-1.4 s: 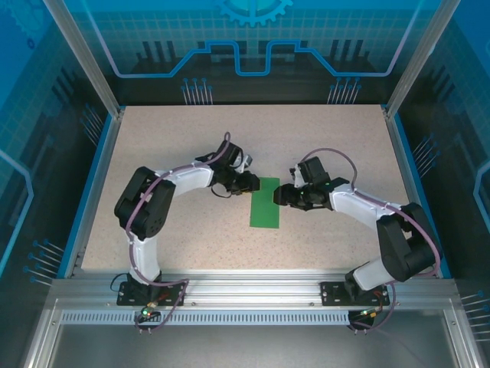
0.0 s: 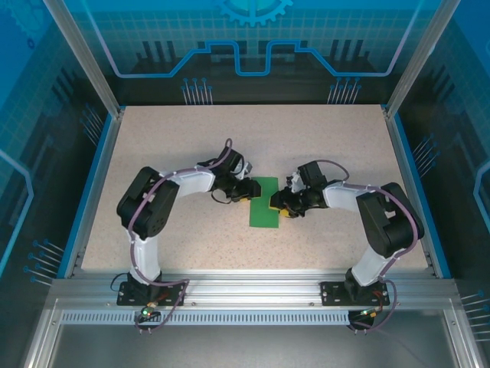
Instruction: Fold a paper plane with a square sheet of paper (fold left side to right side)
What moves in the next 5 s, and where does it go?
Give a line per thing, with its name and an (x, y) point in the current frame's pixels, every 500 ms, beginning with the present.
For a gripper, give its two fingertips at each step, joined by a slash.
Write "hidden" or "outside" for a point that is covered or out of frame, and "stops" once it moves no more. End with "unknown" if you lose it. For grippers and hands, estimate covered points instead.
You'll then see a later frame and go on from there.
robot's left gripper: (251, 198)/(260, 196) (252, 198)/(266, 204) (262, 215)/(279, 232) (262, 211)/(278, 227) (267, 217)/(268, 218) (264, 213)/(264, 213) (258, 208)/(259, 209) (253, 209)/(255, 209) stops
robot's right gripper: (269, 207)/(276, 211) (267, 193)/(273, 198) (267, 189)/(272, 195) (267, 190)/(273, 195) (267, 192)/(273, 197) (270, 188)/(277, 193) (282, 209)/(283, 209) (276, 224)/(277, 225) stops

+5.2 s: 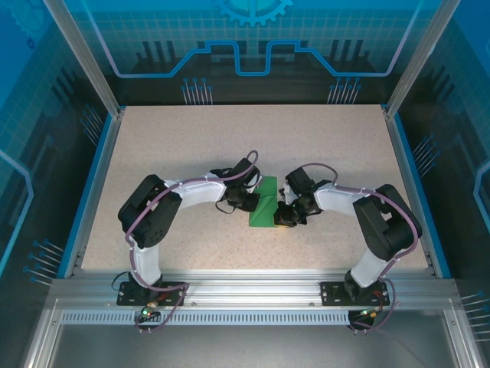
robot's left gripper: (251, 206)/(253, 207) (252, 207)/(254, 207) (252, 207)/(254, 208) (252, 207)/(254, 208) (252, 207)/(254, 208) (252, 207)/(254, 208) (251, 207)/(255, 208) (247, 205)/(254, 207) (255, 217)/(261, 217) (254, 221)/(260, 221) (253, 221)/(258, 222)
robot's right gripper: (276, 224)/(277, 225) (276, 224)/(277, 225) (277, 217)/(278, 217) (268, 201)/(268, 201) (262, 200)/(263, 201) (264, 204)/(265, 204) stops

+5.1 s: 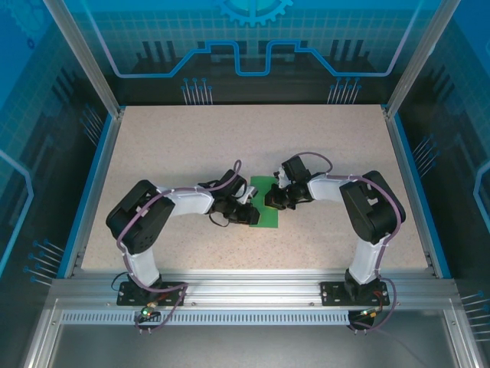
robot's right gripper: (266, 205)/(266, 205) (266, 206)/(266, 206) (266, 206)/(266, 206) (265, 205)/(266, 205) (266, 206)/(266, 206) (261, 216)/(261, 216) (258, 215)/(259, 215) (258, 217)/(258, 217) (259, 216)/(259, 216) (267, 213)/(267, 213) (279, 206)/(279, 206)

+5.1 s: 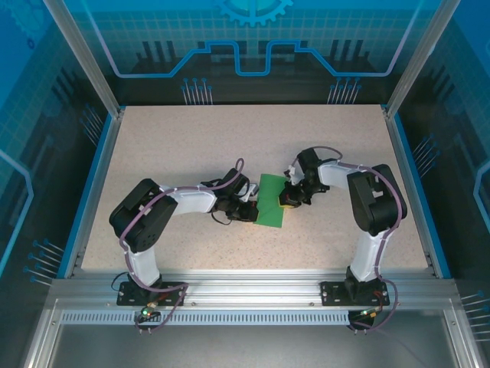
robot's left gripper: (255, 219)/(255, 219) (255, 219)/(255, 219) (256, 219)/(256, 219) (257, 221)/(258, 221) (262, 217)/(262, 217) (256, 222)/(256, 222) (242, 216)/(248, 217) (254, 201)/(264, 201) (260, 200)/(262, 200) (257, 198)/(258, 198) (255, 198)/(258, 198)
robot's right gripper: (281, 206)/(281, 206) (286, 202)/(286, 202) (274, 203)/(274, 203) (272, 208)/(272, 208) (272, 209)/(272, 209) (272, 209)/(272, 209) (271, 201)/(276, 202) (279, 200)/(293, 203) (279, 201)/(294, 205) (270, 204)/(284, 209) (264, 205)/(270, 207)

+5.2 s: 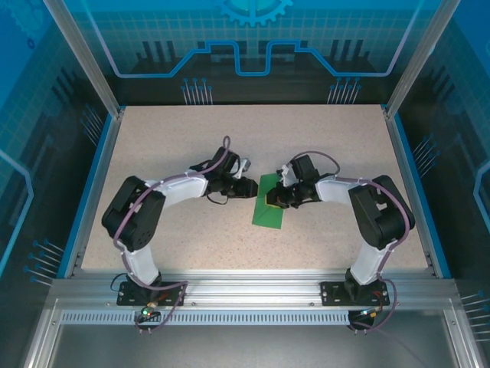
green paper sheet: (269, 201) (282, 149) (268, 144) (260, 142) (257, 152) (250, 171) (245, 185) (242, 195) (248, 195) (254, 195) (254, 195)
robot's left gripper: (248, 193)/(256, 193) (222, 162)/(237, 159) (243, 150)/(250, 156) (252, 153)/(253, 155) (249, 160)/(250, 160) (234, 188)/(234, 188) (231, 198)/(232, 198) (251, 201)/(251, 201) (258, 198)/(271, 198) (229, 190)/(244, 185) (233, 200)/(246, 193)
robot's right gripper: (266, 202)/(266, 203) (279, 158)/(280, 158) (266, 151)/(266, 150) (261, 154)/(261, 152) (279, 155)/(286, 149) (322, 172)/(345, 178) (324, 178)/(347, 185) (320, 184)/(343, 191) (312, 188)/(332, 195) (281, 188)/(288, 190) (265, 176)/(267, 176)

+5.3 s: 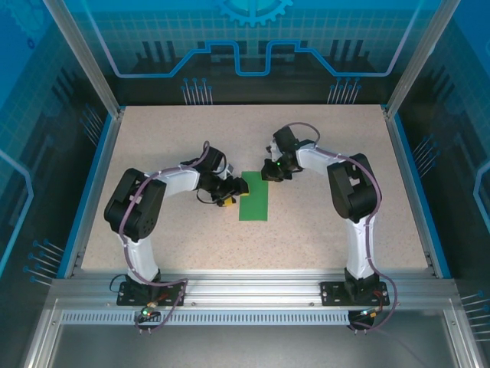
robot's left gripper: (235, 202)/(247, 195) (238, 202)/(249, 195) (242, 202)/(249, 198) (241, 202)/(248, 198) (245, 200)/(245, 200) (245, 201)/(245, 201) (246, 202)/(246, 202) (246, 203)/(246, 203) (245, 201)/(245, 201) (241, 182)/(246, 179) (256, 192)/(259, 191)
robot's right gripper: (263, 179)/(265, 179) (263, 181)/(265, 181) (263, 181)/(266, 181) (263, 181)/(266, 181) (263, 180)/(267, 180) (265, 182)/(278, 179) (252, 228)/(267, 213) (248, 219)/(257, 210) (250, 219)/(252, 217) (252, 216)/(253, 215) (254, 214)/(255, 213)

